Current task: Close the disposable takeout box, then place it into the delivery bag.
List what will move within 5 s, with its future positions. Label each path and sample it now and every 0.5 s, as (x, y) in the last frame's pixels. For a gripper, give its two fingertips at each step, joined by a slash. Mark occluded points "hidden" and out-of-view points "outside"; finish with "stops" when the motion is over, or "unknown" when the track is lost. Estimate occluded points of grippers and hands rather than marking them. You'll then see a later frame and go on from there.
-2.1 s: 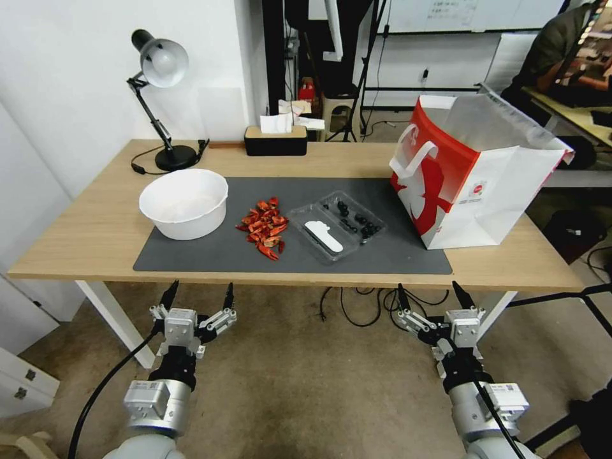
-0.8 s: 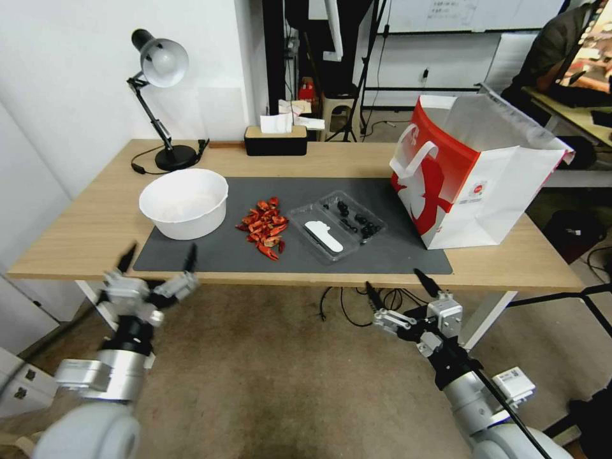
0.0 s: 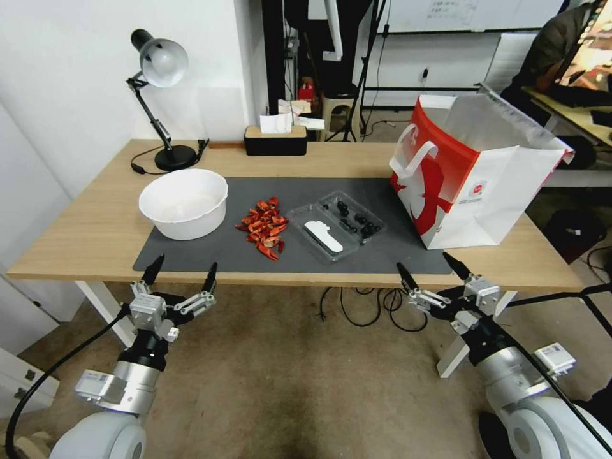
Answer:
robot's left gripper: (165, 255)/(215, 264) (174, 259)/(223, 270) (218, 273)/(262, 282) (231, 272)/(274, 282) (218, 271)/(261, 280) (206, 272)/(250, 279) (204, 274)/(248, 281) (202, 277)/(246, 284) stops
robot's right gripper: (445, 252)/(401, 262) (445, 254)/(401, 264) (454, 255)/(410, 262) (459, 249)/(415, 258) (404, 225)/(372, 236) (383, 215)/(351, 219) (374, 236)/(343, 236) (379, 228)/(348, 229) (363, 222)/(333, 222) (359, 227)/(328, 223) (349, 229)/(318, 224)

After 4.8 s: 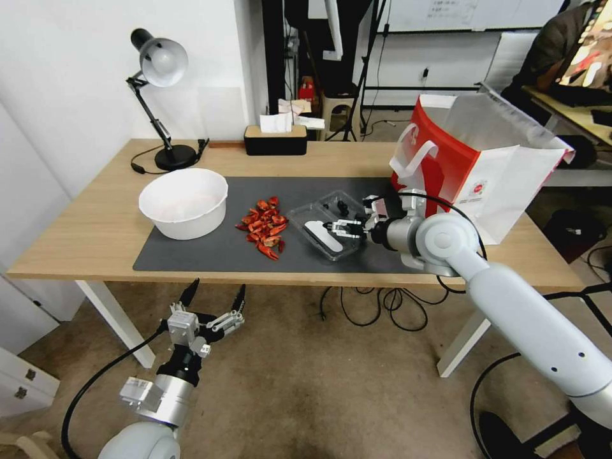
clear plastic takeout box: (337, 226) (331, 225) (325, 224) stops
robot's left gripper: (199, 279)/(243, 285) (199, 280)/(243, 286) (199, 281)/(243, 287) (199, 282)/(243, 288) (198, 281)/(242, 287) (198, 272)/(242, 278) (224, 266)/(265, 272) (263, 263)/(295, 256) (285, 264)/(313, 244) (290, 261)/(316, 236) (299, 258)/(325, 234)
robot's right gripper: (353, 228)/(322, 224) (340, 229)/(309, 223) (331, 232)/(300, 225) (327, 237)/(296, 230) (330, 211)/(300, 208) (371, 203)/(338, 223) (435, 250)/(393, 264) (447, 265)/(402, 274) (444, 265)/(399, 275) stops

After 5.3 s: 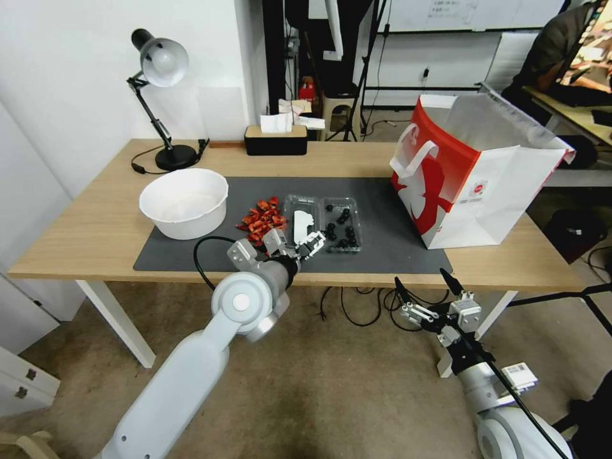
clear plastic takeout box: (322, 225) (323, 223) (324, 222) (325, 221) (334, 219) (338, 218) (340, 219) stops
robot's left gripper: (300, 257)/(326, 233) (305, 253)/(331, 228) (309, 250)/(332, 224) (309, 242)/(332, 216) (315, 230)/(336, 204) (327, 228)/(350, 203) (339, 228)/(364, 205) (346, 230)/(367, 213) (348, 234)/(354, 230) (348, 234)/(348, 234) (343, 238)/(343, 238)
robot's right gripper: (442, 268)/(398, 277) (442, 270)/(398, 279) (440, 271)/(397, 280) (438, 273)/(395, 281) (439, 274)/(396, 282) (444, 275)/(400, 283) (450, 277)/(405, 285) (450, 278)/(405, 286) (449, 277)/(404, 285) (446, 266)/(402, 274) (444, 222)/(414, 213)

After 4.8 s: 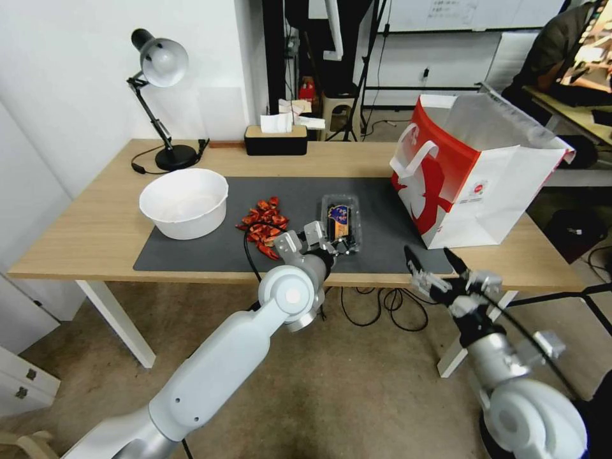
clear plastic takeout box: (340, 224) (340, 223) (339, 223) (338, 223) (338, 223) (339, 223) (339, 223) (339, 223) (335, 223) (331, 223) (327, 222)
robot's right gripper: (445, 244)/(408, 243) (433, 211)/(409, 197) (387, 203)/(365, 185) (378, 218)/(352, 200) (372, 218)/(345, 201) (374, 221)/(346, 204) (367, 225)/(338, 210) (363, 231)/(334, 216) (358, 233)/(330, 218) (351, 230)/(332, 220) (346, 227)/(343, 225)

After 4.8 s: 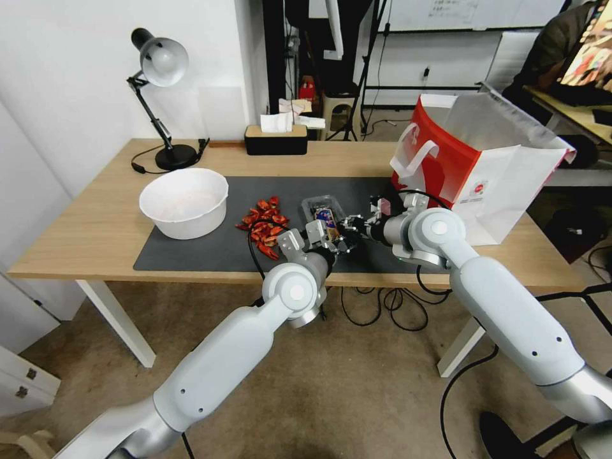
clear plastic takeout box: (328, 223) (326, 222) (330, 221) (333, 217) (335, 214) (336, 211) (341, 192) (369, 139) (420, 76) (464, 50) (466, 63)
robot's left gripper: (348, 237)/(348, 237) (347, 235)/(347, 235) (348, 235)/(349, 235) (343, 238)/(343, 238) (323, 254)/(324, 254) (297, 268)/(298, 268) (260, 266)/(273, 264) (205, 265)/(241, 263) (194, 271)/(234, 267) (195, 277)/(234, 272) (195, 283)/(233, 276)
robot's right gripper: (348, 228)/(339, 223) (346, 226)/(346, 226) (351, 225)/(351, 225) (354, 220)/(354, 220) (354, 217)/(354, 217) (355, 215)/(355, 215) (357, 201)/(357, 200) (388, 150)/(388, 150) (455, 72)/(454, 71) (493, 54)/(493, 54) (495, 70)/(495, 70)

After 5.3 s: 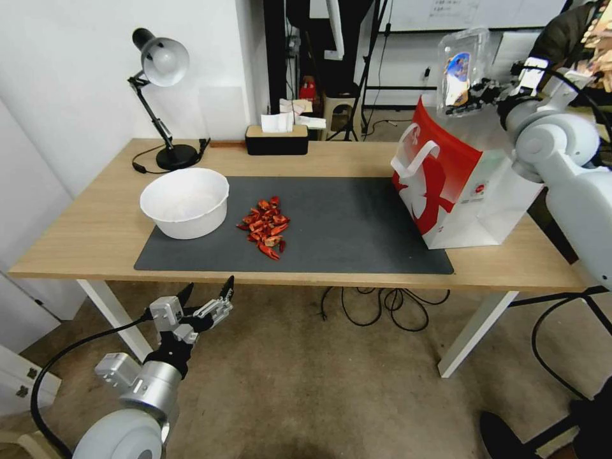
clear plastic takeout box: (462, 73) (462, 84) (464, 95) (461, 99) (462, 105) (465, 108) (469, 118) (474, 131) (478, 143) (480, 147) (481, 147)
robot's left gripper: (194, 283)/(232, 277) (196, 283)/(234, 277) (198, 283)/(235, 276) (198, 282)/(235, 274) (197, 281)/(234, 274) (199, 279)/(236, 271) (199, 277)/(236, 269) (197, 277)/(235, 268) (194, 271)/(232, 263) (183, 264)/(224, 260) (172, 258)/(218, 261)
robot's right gripper: (487, 77)/(487, 77) (487, 89)/(486, 89) (486, 103)/(486, 103) (485, 105)/(484, 105) (485, 109)/(485, 109) (488, 114)/(488, 114) (497, 115)/(482, 112) (507, 115)/(470, 109) (506, 88)/(462, 83) (496, 109)/(450, 115) (481, 196)/(432, 204)

